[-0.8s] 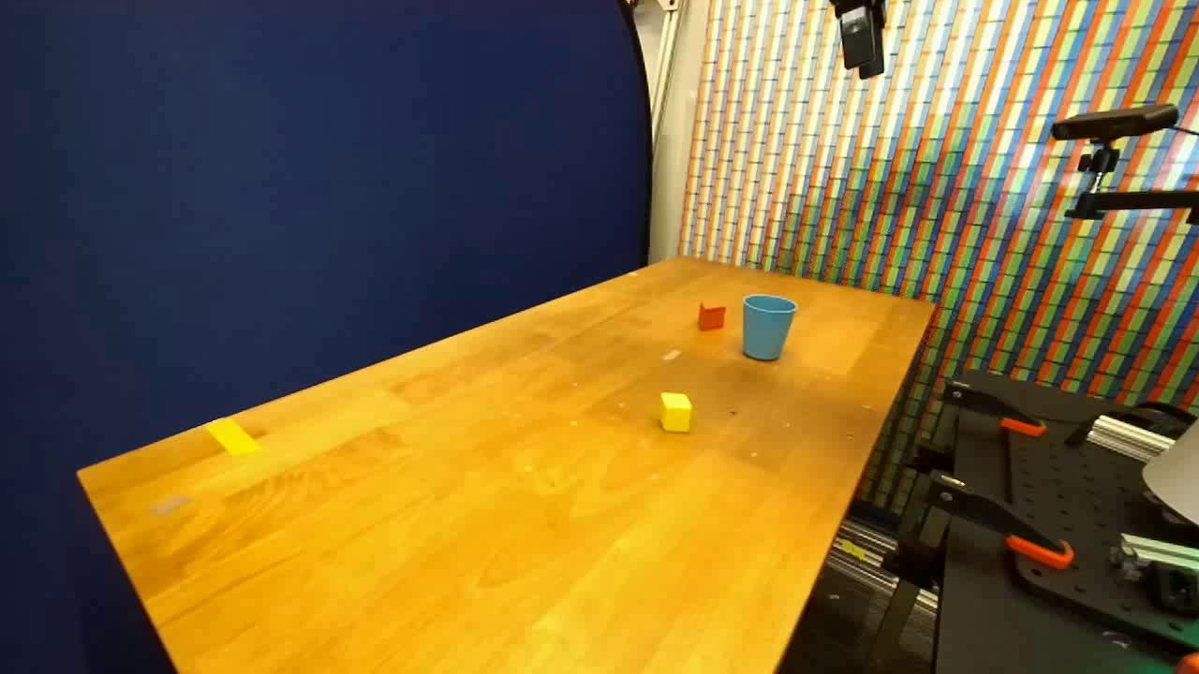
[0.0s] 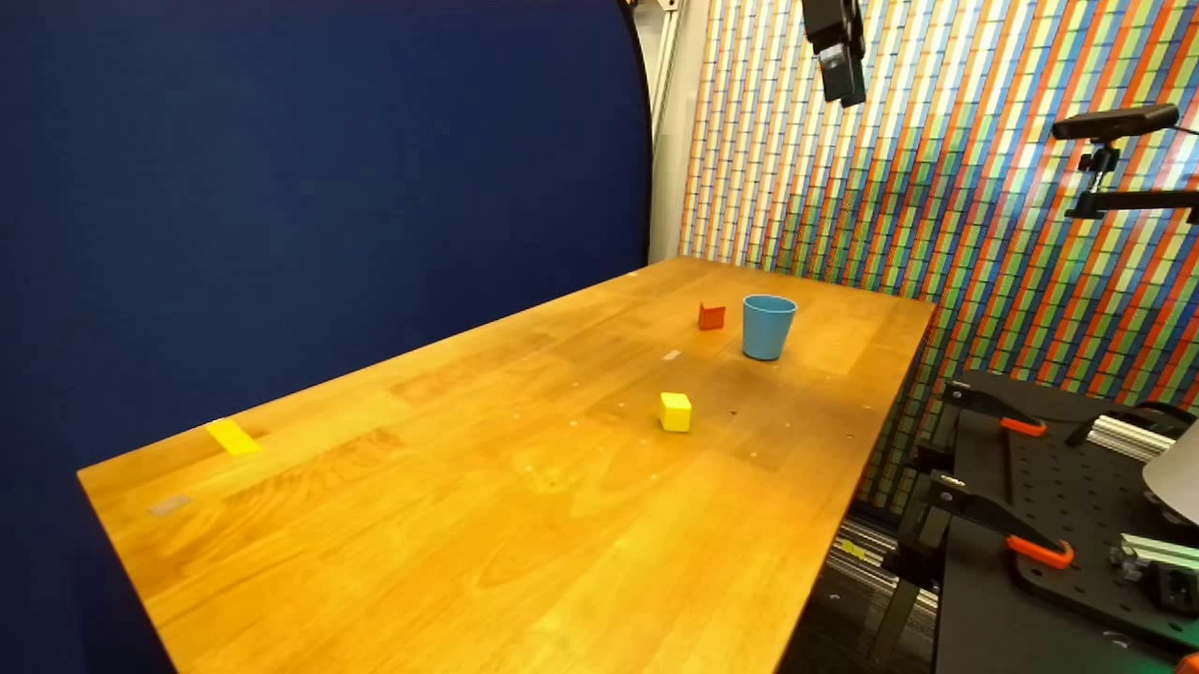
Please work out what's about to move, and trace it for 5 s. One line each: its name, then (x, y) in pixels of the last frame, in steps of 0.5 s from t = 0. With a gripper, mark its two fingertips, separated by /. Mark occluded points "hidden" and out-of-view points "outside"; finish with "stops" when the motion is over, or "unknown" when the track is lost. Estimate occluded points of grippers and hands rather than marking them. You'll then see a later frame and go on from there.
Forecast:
yellow cube: (674, 412) (674, 412) (674, 412) (674, 412) (674, 412) (674, 412) (682, 344) (718, 282) (777, 273) (789, 266) (793, 259)
gripper: (853, 104)/(840, 100) (728, 244)/(702, 254) (687, 330)/(651, 360) (697, 372)/(661, 407) (692, 386)/(657, 422) (687, 403)/(671, 419) (688, 352)/(672, 364) (734, 277)/(714, 283) (795, 271)/(771, 275) (811, 266)/(785, 268) (814, 257)/(788, 259)

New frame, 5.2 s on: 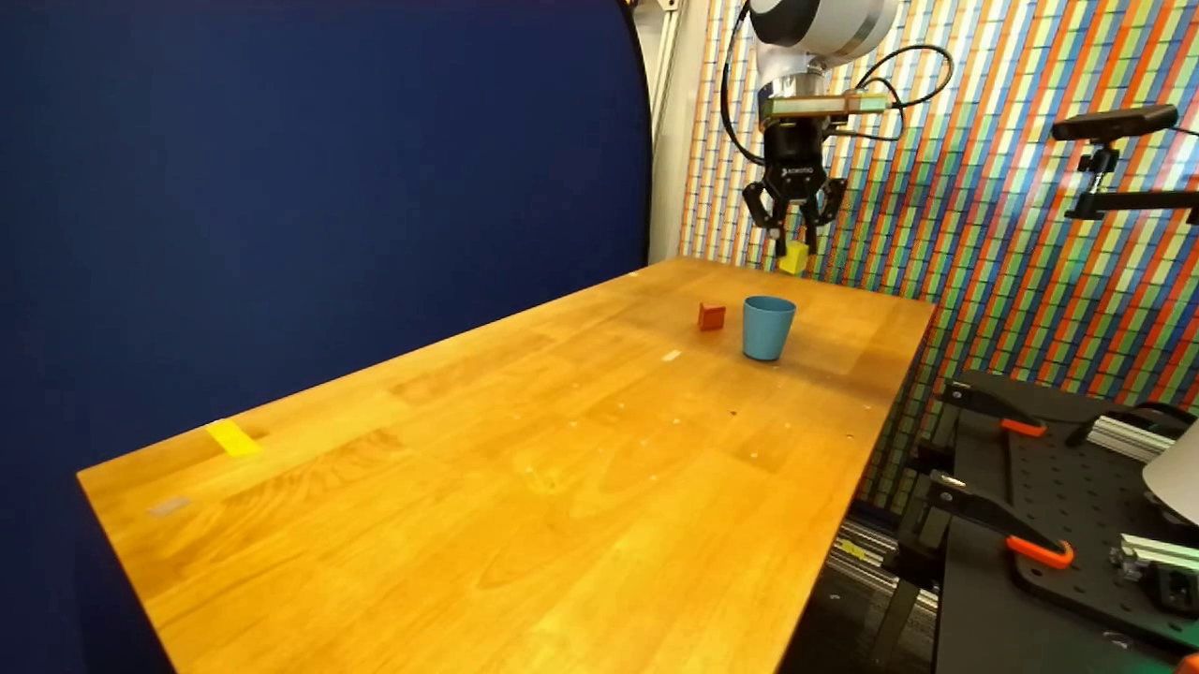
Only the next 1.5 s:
gripper: (811, 256)/(785, 258) (789, 254)/(764, 256) (796, 256)/(746, 257) (788, 238)/(733, 238)

